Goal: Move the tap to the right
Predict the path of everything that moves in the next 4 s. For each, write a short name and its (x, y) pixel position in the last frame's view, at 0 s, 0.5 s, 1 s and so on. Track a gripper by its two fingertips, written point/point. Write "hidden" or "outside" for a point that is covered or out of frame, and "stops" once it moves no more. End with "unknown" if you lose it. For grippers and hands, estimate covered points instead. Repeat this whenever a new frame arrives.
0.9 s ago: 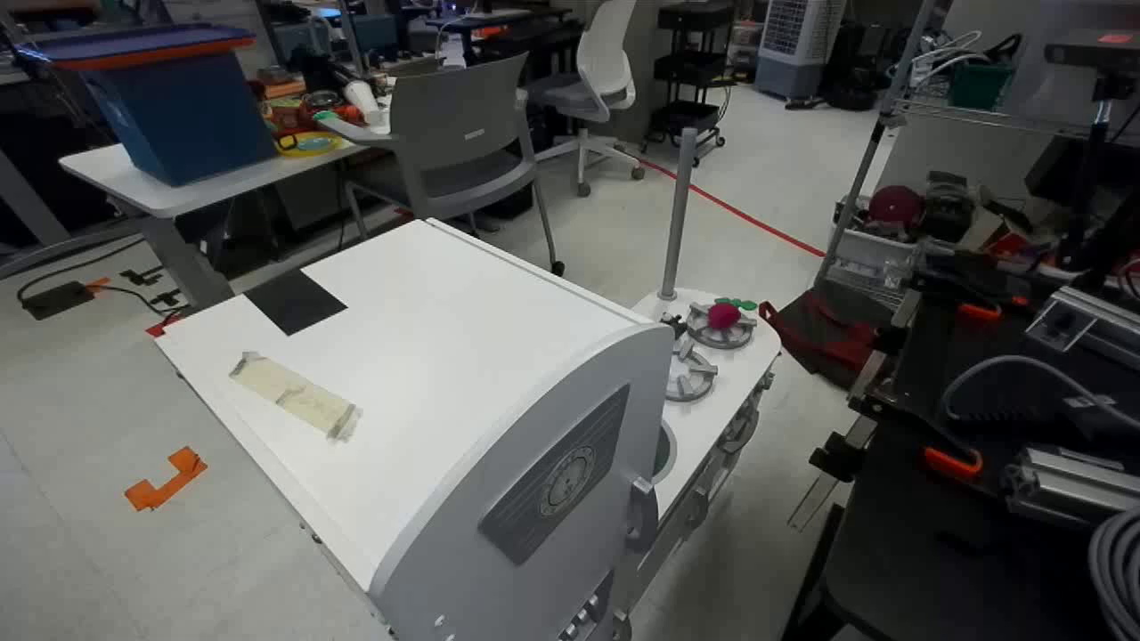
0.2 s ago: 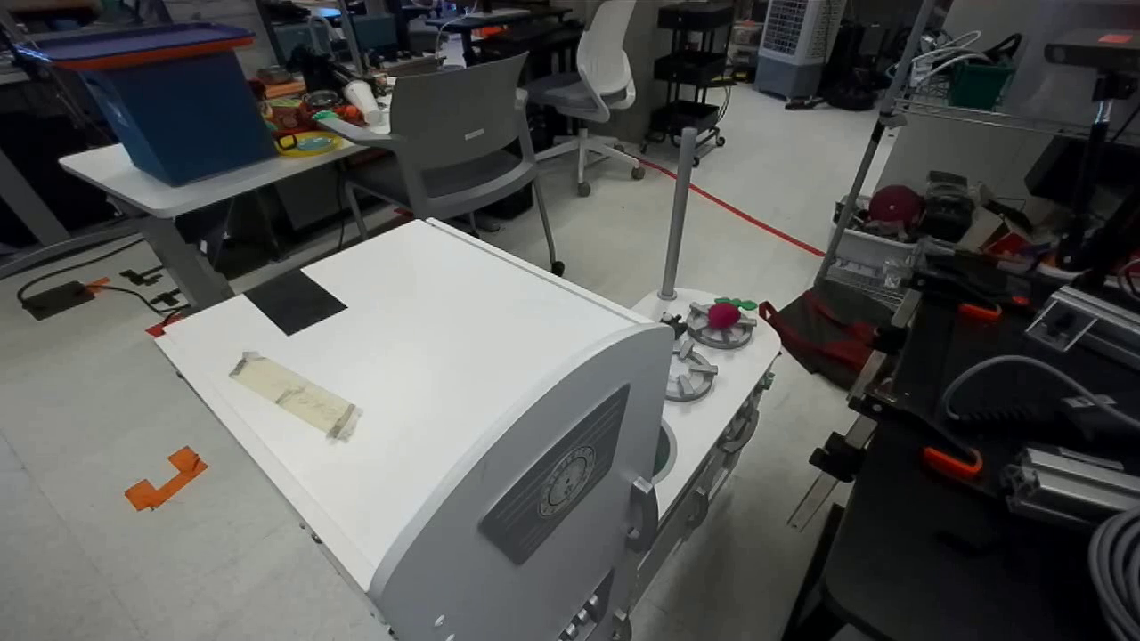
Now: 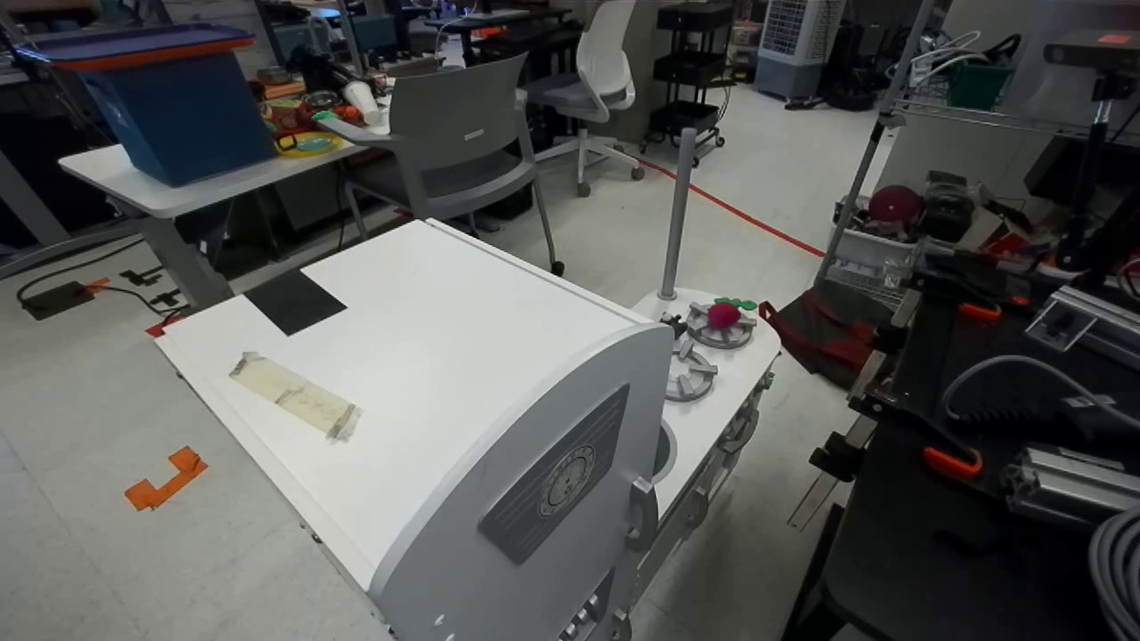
gripper: outside (857, 23)/(839, 31) (755, 159)/(733, 187) (699, 244)/(682, 276) (652, 280)/(644, 318) (622, 302)/(627, 342) (605, 315)/(620, 355) (597, 337)/(620, 376) (622, 351)/(645, 386)

